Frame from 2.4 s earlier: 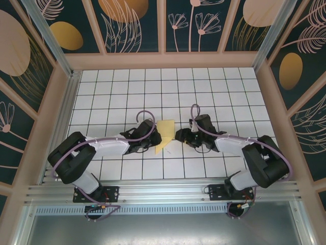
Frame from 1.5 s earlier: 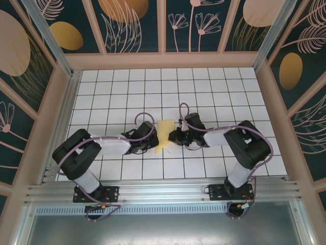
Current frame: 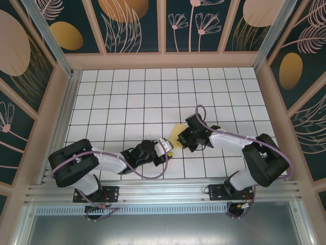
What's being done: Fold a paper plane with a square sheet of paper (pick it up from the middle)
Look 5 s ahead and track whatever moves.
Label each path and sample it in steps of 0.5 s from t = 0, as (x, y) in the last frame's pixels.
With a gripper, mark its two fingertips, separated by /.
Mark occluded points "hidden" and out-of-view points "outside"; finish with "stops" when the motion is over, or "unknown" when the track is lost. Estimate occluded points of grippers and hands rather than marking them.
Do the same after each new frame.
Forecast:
robot's left gripper: (168, 145)/(172, 153) (170, 145)/(172, 150) (171, 146)/(171, 146) (172, 147)/(172, 147) (172, 147)/(172, 147) (172, 147)/(172, 147) (171, 146)/(172, 147) (166, 134)/(176, 138) (172, 140)/(177, 140) (171, 141)/(175, 140) (171, 141)/(174, 141)
robot's right gripper: (179, 143)/(179, 143) (178, 142)/(178, 142) (178, 142)/(178, 142) (181, 127)/(187, 133) (183, 133)/(189, 141) (182, 134)/(186, 140) (183, 138)/(183, 139) (186, 138)/(186, 138) (183, 135)/(189, 138) (183, 139)/(187, 142) (183, 139)/(185, 140)

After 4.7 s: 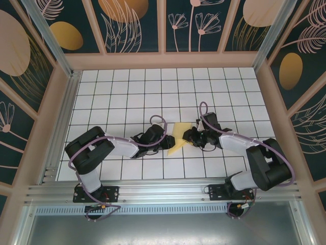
robot's left gripper: (171, 141)/(174, 141) (170, 140)/(174, 140) (175, 138)/(177, 137) (177, 142)/(178, 141) (177, 141)/(177, 141) (175, 140)/(176, 140) (175, 141)/(175, 141) (176, 141)/(176, 141) (175, 141)/(176, 141) (169, 132)/(171, 131) (174, 133)/(174, 133)
robot's right gripper: (183, 138)/(186, 140) (184, 139)/(184, 139) (188, 138)/(188, 138) (189, 134)/(189, 134) (183, 131)/(183, 131) (184, 132)/(184, 132) (184, 131)/(184, 131) (181, 128)/(182, 128) (179, 129)/(179, 129) (185, 133)/(185, 133) (185, 134)/(185, 134)

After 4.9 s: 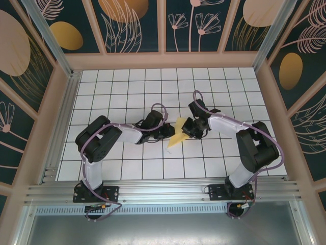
yellow paper sheet: (181, 131) (177, 127) (175, 126) (174, 126) (176, 126) (177, 125) (173, 124) (170, 123) (169, 122) stops
robot's left gripper: (174, 132)/(175, 132) (174, 133)/(174, 133) (173, 133)/(173, 133) (171, 132)/(172, 132) (170, 132)/(171, 131) (171, 132)/(171, 132) (171, 132)/(171, 132) (171, 132)/(171, 132) (168, 133)/(170, 132) (167, 133)/(170, 132) (167, 133)/(168, 133)
robot's right gripper: (185, 134)/(185, 134) (183, 129)/(183, 129) (177, 126)/(177, 126) (178, 125)/(179, 125) (181, 127)/(181, 127) (178, 125)/(178, 125) (173, 122)/(173, 122) (171, 121)/(171, 121) (170, 124)/(170, 124) (168, 122)/(168, 122) (168, 122)/(169, 123)

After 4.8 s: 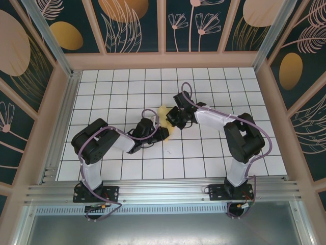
yellow paper sheet: (166, 122) (168, 123) (171, 129) (172, 131) (172, 131) (172, 131) (171, 129) (173, 129) (178, 130) stops
robot's left gripper: (167, 133)/(169, 132) (167, 134)/(167, 134) (168, 140)/(168, 140) (169, 141)/(169, 141) (168, 141)/(168, 141) (168, 141)/(168, 141) (166, 139)/(166, 139) (167, 140)/(167, 140) (174, 140)/(174, 140) (175, 141)/(176, 141) (170, 138)/(174, 138)
robot's right gripper: (168, 122)/(168, 122) (169, 110)/(175, 116) (175, 127)/(176, 128) (175, 134)/(176, 135) (175, 134)/(176, 135) (175, 134)/(176, 135) (175, 134)/(176, 134) (175, 126)/(180, 128) (175, 126)/(182, 130) (179, 130)/(183, 133) (182, 131)/(182, 131)

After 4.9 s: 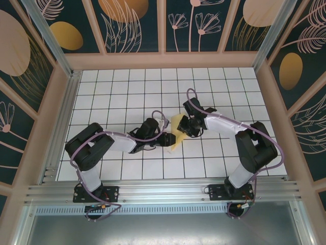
yellow paper sheet: (179, 130) (181, 132) (183, 131) (184, 130) (184, 130) (184, 130) (184, 130) (187, 130) (190, 129) stops
robot's left gripper: (172, 139)/(176, 140) (166, 136)/(170, 135) (175, 138)/(177, 137) (179, 135)/(180, 135) (178, 136)/(178, 136) (178, 135)/(178, 135) (178, 135)/(178, 135) (178, 135)/(178, 135) (162, 130)/(165, 128) (159, 130)/(162, 128) (152, 131)/(156, 129)
robot's right gripper: (180, 130)/(184, 132) (186, 133)/(186, 133) (189, 131)/(189, 131) (189, 131)/(189, 131) (187, 130)/(187, 130) (184, 135)/(188, 136) (180, 140)/(183, 141) (185, 143)/(185, 143) (193, 142)/(193, 142) (195, 140)/(195, 140) (195, 141)/(195, 140)

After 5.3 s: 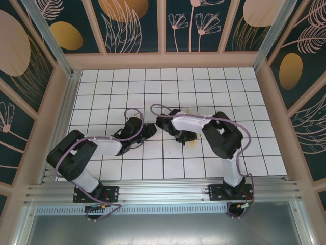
robot's left gripper: (151, 130)/(155, 128) (154, 133)/(159, 130) (179, 133)/(182, 132) (188, 131)/(188, 131) (187, 134)/(187, 134) (187, 134)/(187, 134) (187, 133)/(187, 133) (186, 133)/(186, 133) (184, 133)/(184, 133) (183, 133)/(183, 133) (181, 132)/(182, 131)
robot's right gripper: (192, 138)/(195, 137) (194, 119)/(207, 123) (206, 128)/(210, 131) (202, 130)/(205, 132) (196, 134)/(198, 135) (191, 133)/(194, 134) (190, 135)/(193, 137) (189, 134)/(191, 135) (187, 135)/(190, 136) (185, 133)/(188, 134) (186, 131)/(190, 132)

